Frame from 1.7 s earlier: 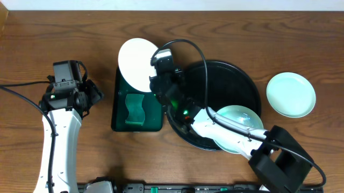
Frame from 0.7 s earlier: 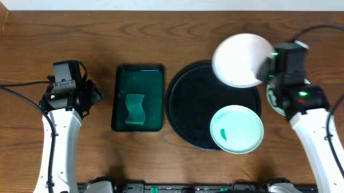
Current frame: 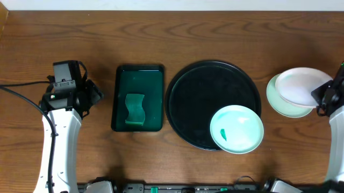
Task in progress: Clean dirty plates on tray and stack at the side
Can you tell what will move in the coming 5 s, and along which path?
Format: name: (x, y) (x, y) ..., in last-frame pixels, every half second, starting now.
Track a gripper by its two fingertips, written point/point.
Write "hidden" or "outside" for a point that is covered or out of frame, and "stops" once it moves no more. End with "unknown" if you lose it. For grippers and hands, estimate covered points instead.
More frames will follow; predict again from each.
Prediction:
white plate: (304, 87) (297, 94) (293, 96) stops
mint green plate: (236, 129) (236, 129) (236, 129) (236, 129) (236, 129) (235, 128) (233, 126) (232, 124) (221, 123) (211, 122) (209, 123)
robot's right gripper: (331, 101)/(331, 101) (317, 112)/(317, 112) (303, 102)/(312, 113) (284, 93)/(302, 105) (247, 103)/(274, 110) (243, 110)/(253, 110) (248, 110)/(259, 109) (253, 120)/(255, 120) (240, 119)/(240, 119) (232, 120)/(238, 121) (231, 123)/(231, 123)

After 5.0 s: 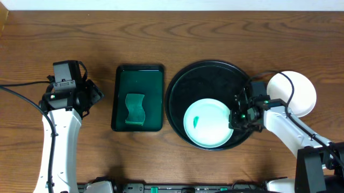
mint green plate: (209, 123) (210, 115) (212, 107) (213, 101) stops
robot's left gripper: (74, 107)/(92, 93) (74, 107)/(92, 93) (74, 107)/(92, 93) (74, 107)/(92, 93) (74, 107)/(92, 93) (74, 107)/(92, 93) (71, 95)/(89, 81) (109, 104)/(120, 97) (128, 105)/(137, 103) (130, 107)/(140, 105) (130, 109)/(140, 107)
robot's right gripper: (231, 123)/(231, 123) (232, 103)/(232, 103) (236, 100)/(236, 100) (236, 100)/(236, 100) stops

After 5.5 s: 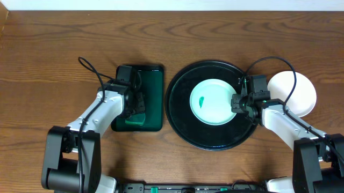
green sponge: (135, 109) (134, 103) (133, 98) (132, 92) (132, 92) (132, 92) (131, 101) (131, 102) (132, 98) (143, 95) (154, 92)
robot's left gripper: (131, 110)/(140, 108) (133, 110)/(138, 109) (134, 108)/(135, 108) (130, 91)/(131, 90) (130, 91)/(131, 91) (130, 91)/(131, 91) (129, 100)/(130, 100) (129, 101)/(130, 101) (131, 96)/(132, 96) (136, 88)/(138, 88) (149, 88)/(151, 88)

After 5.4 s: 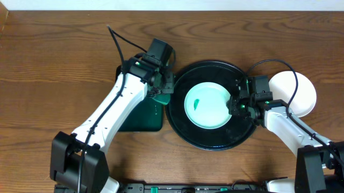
green sponge: (163, 90) (175, 93) (188, 96) (194, 99) (194, 99) (193, 101) (194, 103) (197, 104) (202, 101) (196, 96) (193, 103)
robot's left gripper: (162, 87)/(163, 87) (183, 85)/(185, 85) (190, 93)/(192, 93) (192, 97)/(194, 97) (193, 96)/(194, 96) (190, 99)/(192, 99) (191, 102)/(193, 102) (198, 104)/(200, 104) (205, 97)/(206, 97) (193, 95)/(194, 95) (194, 103)/(195, 103)

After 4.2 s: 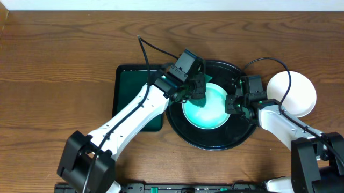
green sponge: (199, 91) (193, 100) (194, 103) (204, 106) (208, 104) (202, 100) (201, 104) (209, 108) stops
robot's left gripper: (199, 90)/(200, 90) (191, 100)/(192, 100) (195, 104)/(196, 104) (209, 108)/(210, 108) (210, 98)/(212, 98) (197, 98)/(199, 98) (197, 102)/(199, 102) (212, 109)/(213, 109) (206, 97)/(208, 97) (197, 104)/(199, 104) (212, 111)/(213, 111)

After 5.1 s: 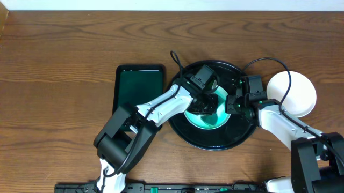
green sponge: (210, 109) (167, 98) (135, 95) (129, 102) stops
robot's left gripper: (213, 110)/(214, 110) (176, 86)/(178, 86) (130, 94)/(131, 93) (125, 102)/(131, 101) (99, 88)/(117, 80) (75, 92)/(94, 80) stops
robot's right gripper: (229, 102)/(229, 102) (228, 102)/(228, 102) (228, 102)/(228, 102) (228, 102)/(228, 102) (228, 102)/(228, 102) (228, 102)/(228, 102) (222, 101)/(230, 102) (226, 101)/(226, 101) (226, 101)/(226, 101) (226, 101)/(226, 101) (228, 95)/(228, 95)

